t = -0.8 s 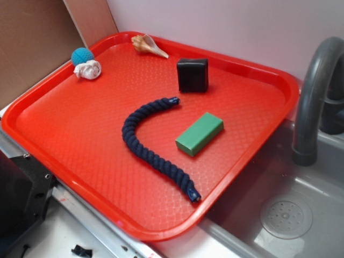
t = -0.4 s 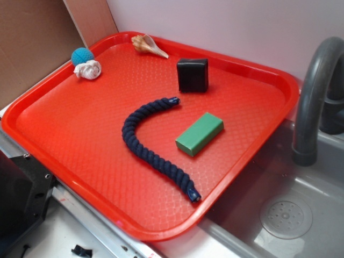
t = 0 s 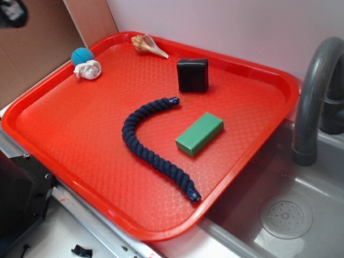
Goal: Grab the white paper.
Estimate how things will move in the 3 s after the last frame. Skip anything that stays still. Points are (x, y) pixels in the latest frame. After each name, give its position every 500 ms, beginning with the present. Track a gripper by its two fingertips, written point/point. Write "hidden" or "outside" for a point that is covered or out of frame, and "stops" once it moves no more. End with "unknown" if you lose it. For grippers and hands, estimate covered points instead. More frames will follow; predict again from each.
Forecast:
crumpled white paper: (88, 70) (88, 70) (88, 70) (94, 67) (96, 64) (92, 61) (88, 58)
blue dimpled ball: (82, 58) (82, 58) (82, 58) (108, 44) (123, 36) (120, 37) (117, 38)
robot's right gripper: outside/(19, 17) (21, 40)/(60, 24) (65, 72)/(99, 61) (86, 76)/(118, 68) (89, 74)/(116, 68) (96, 73)/(111, 70) (90, 66)/(104, 68)

